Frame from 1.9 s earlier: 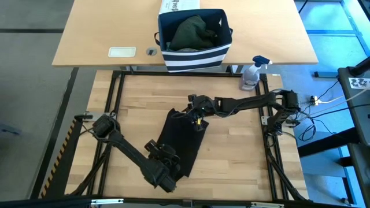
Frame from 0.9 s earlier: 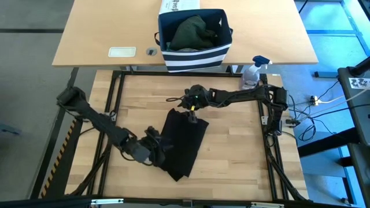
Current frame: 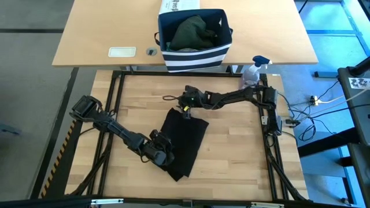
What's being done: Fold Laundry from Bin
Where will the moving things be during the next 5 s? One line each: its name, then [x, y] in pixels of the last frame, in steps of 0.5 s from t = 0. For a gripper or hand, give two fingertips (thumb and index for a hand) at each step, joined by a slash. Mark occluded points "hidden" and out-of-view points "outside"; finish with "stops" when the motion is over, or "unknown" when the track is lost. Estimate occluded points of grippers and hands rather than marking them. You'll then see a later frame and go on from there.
folded black garment: [182, 144] [182, 144] [182, 144] [184, 144] [197, 142] [207, 141] [208, 141] [212, 142] [225, 146] [230, 148] [234, 152]
robot's left gripper: [171, 143]/[173, 147] [168, 134]/[171, 139] [162, 135]/[165, 140] [162, 139]/[162, 139] [162, 137]/[162, 137] [163, 137]/[163, 137] [165, 138]/[165, 138] [166, 139]/[166, 139] [167, 141]/[167, 141] stops
robot's right gripper: [177, 105]/[177, 98] [183, 102]/[183, 94] [188, 135]/[187, 128] [187, 142]/[187, 142] [201, 144]/[201, 143] [217, 141]/[217, 141] [199, 141]/[199, 141] [211, 148]/[211, 148] [223, 155]/[223, 155] [213, 129]/[213, 129] [224, 131]/[224, 131]

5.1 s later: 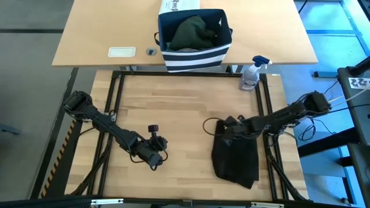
folded black garment: [235, 153] [239, 156] [241, 158] [244, 160] stops
hand on the left: outside outside outside outside outside outside outside outside [138, 191]/[127, 183] [151, 179]/[140, 170] [150, 180]/[139, 172]
hand on the right: outside outside outside outside outside outside outside outside [227, 190]/[238, 182] [227, 181]/[238, 173] [225, 177]/[235, 169]
robot's left gripper: [167, 142]/[167, 142] [167, 142]/[167, 142] [168, 144]/[168, 144] [169, 145]/[169, 145] [169, 144]/[169, 144] [172, 139]/[172, 139] [184, 103]/[184, 103] [172, 64]/[172, 64] [171, 47]/[171, 48] [176, 48]/[177, 55] [174, 48]/[175, 56]
robot's right gripper: [227, 131]/[227, 131] [222, 136]/[222, 136] [221, 166]/[221, 166] [233, 181]/[233, 181] [219, 169]/[219, 169] [214, 133]/[214, 133] [198, 104]/[198, 104] [210, 60]/[210, 60] [205, 50]/[206, 48] [206, 51]/[209, 42] [208, 54]/[209, 47]

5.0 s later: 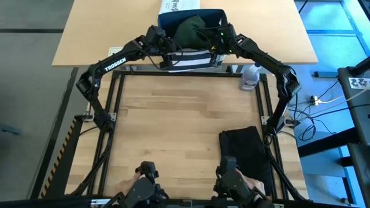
navy and white striped bin: [194, 39] [194, 40] [194, 43] [194, 45] [194, 44] [195, 42] [195, 44] [193, 46] [190, 49] stops
dark green shirt: [193, 35] [194, 37] [194, 41] [194, 44] [194, 43] [194, 41] [194, 42] [192, 45] [191, 47] stops
teal green garment: hidden [189, 46] [189, 48] [190, 49] [190, 49] [190, 49] [191, 49] hidden hidden hidden [186, 60]
gray garment: [187, 51] [187, 54] [187, 59] [187, 63] [186, 61] [186, 59] [186, 60] [185, 63] [185, 65] [183, 67] [182, 67]
hand on the left: [150, 180]/[139, 172] [147, 186]/[136, 178] [146, 196]/[136, 190] [145, 205]/[136, 199] [146, 204]/[136, 198] [148, 200]/[138, 192] [148, 198]/[138, 189] [146, 201]/[137, 194] [145, 204]/[136, 198] [143, 205]/[134, 199] outside
hand on the right: [225, 177]/[235, 169] [221, 188]/[232, 181] [216, 197]/[226, 191] [212, 205]/[222, 199] [213, 204]/[222, 199] [212, 204]/[222, 199] [212, 204]/[222, 199] outside outside [212, 207]/[221, 202] [216, 202]/[226, 195]
robot's left gripper: [174, 48]/[175, 56] [170, 57]/[170, 58] [169, 72]/[169, 72] [168, 69]/[168, 69] [170, 68]/[170, 70] [172, 59]/[173, 66] [174, 60]/[175, 67] [169, 60]/[169, 60] [168, 69]/[168, 69] [168, 69]/[168, 73] [167, 53]/[168, 60]
robot's right gripper: [208, 54]/[209, 47] [205, 59]/[205, 58] [203, 73]/[203, 72] [201, 74]/[201, 72] [201, 69]/[201, 69] [200, 66]/[200, 66] [200, 67]/[200, 66] [200, 60]/[200, 60] [199, 69]/[199, 69] [198, 76]/[198, 71] [195, 59]/[196, 50]

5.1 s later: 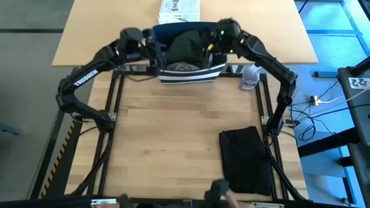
dark green shirt: [188, 49] [188, 49] [188, 49] [189, 45] [190, 40] [185, 63] [180, 98] [185, 108] [183, 113] [185, 117] [184, 114]
hand on the left: outside [144, 181]/[134, 171] [154, 173]/[143, 162] [146, 176]/[136, 166] [135, 180]/[124, 172] [107, 203]/[98, 198] outside outside outside outside outside
hand on the right: [217, 201]/[227, 194] [214, 178]/[225, 167] [210, 171]/[222, 159] [212, 174]/[223, 164] [214, 180]/[225, 172] outside outside outside outside outside outside
robot's left gripper: [167, 47]/[168, 55] [170, 37]/[172, 44] [175, 44]/[176, 49] [175, 40]/[177, 45] [169, 26]/[172, 33] [159, 34]/[162, 42] [162, 56]/[163, 64] [162, 87]/[161, 94] [164, 104]/[163, 111] [167, 109]/[167, 116] [165, 96]/[165, 102]
robot's right gripper: [195, 50]/[198, 42] [199, 37]/[203, 31] [196, 44]/[199, 38] [196, 38]/[196, 37] [194, 21]/[194, 21] [184, 53]/[184, 53] [193, 101]/[193, 101] [185, 149]/[185, 149] [187, 150]/[187, 150] [197, 157]/[196, 156] [191, 149]/[189, 141]

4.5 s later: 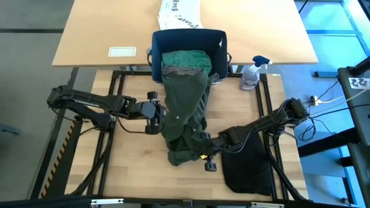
navy and white striped bin: [190, 57] [190, 57] [190, 57] [190, 56] [193, 55] [193, 54] [192, 50] [187, 42] [181, 39] [181, 43] [181, 43]
dark green shirt: [185, 117] [184, 114] [183, 110] [182, 110] [183, 111] [183, 108] [183, 104] [183, 107] [183, 114] stops
teal green garment: [187, 61] [187, 61] [187, 61] [187, 61] [189, 59] [190, 58] [190, 56] [186, 50] [180, 46] stops
gray garment: [182, 72] [182, 72] [182, 72] [182, 71] [184, 69] [184, 68] [183, 66] [180, 60] [175, 54] stops
hand on the left: outside outside outside outside outside outside outside outside [121, 200]/[113, 192] [117, 195]/[107, 185] outside
robot's left gripper: [167, 109]/[167, 116] [165, 96]/[165, 102] [160, 82]/[161, 88] [161, 76]/[161, 81] [164, 79]/[164, 80] [164, 75]/[164, 75] [163, 74]/[163, 74] [163, 69]/[163, 69] [156, 59]/[156, 59] [154, 50]/[155, 55] [152, 39]/[156, 47]
robot's right gripper: [197, 157]/[196, 156] [191, 149]/[189, 141] [192, 143]/[190, 133] [190, 111]/[192, 101] [192, 83]/[194, 74] [192, 81]/[193, 76] [189, 84]/[189, 82] [188, 91]/[188, 91] [189, 104]/[189, 103] [189, 104]/[189, 102] [190, 101]/[190, 99]

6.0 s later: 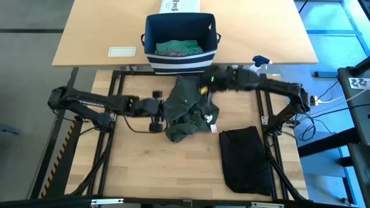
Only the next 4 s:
dark green shirt: [189, 110] [189, 109] [189, 108] [188, 108] [188, 108] [188, 108] [187, 108] [184, 110] [182, 118]
robot's left gripper: [171, 109]/[171, 114] [168, 123]/[168, 128] [169, 132]/[168, 137] [170, 134]/[169, 139] [169, 134]/[169, 139] [169, 134]/[169, 139] [168, 133]/[168, 138] [175, 128]/[174, 134] [177, 119]/[177, 128]
robot's right gripper: [195, 93]/[196, 89] [194, 125]/[194, 122] [203, 127]/[204, 124] [202, 129]/[203, 126] [205, 130]/[206, 127] [201, 128]/[204, 121] [196, 130]/[196, 130] [183, 125]/[183, 125] [180, 125]/[180, 125]

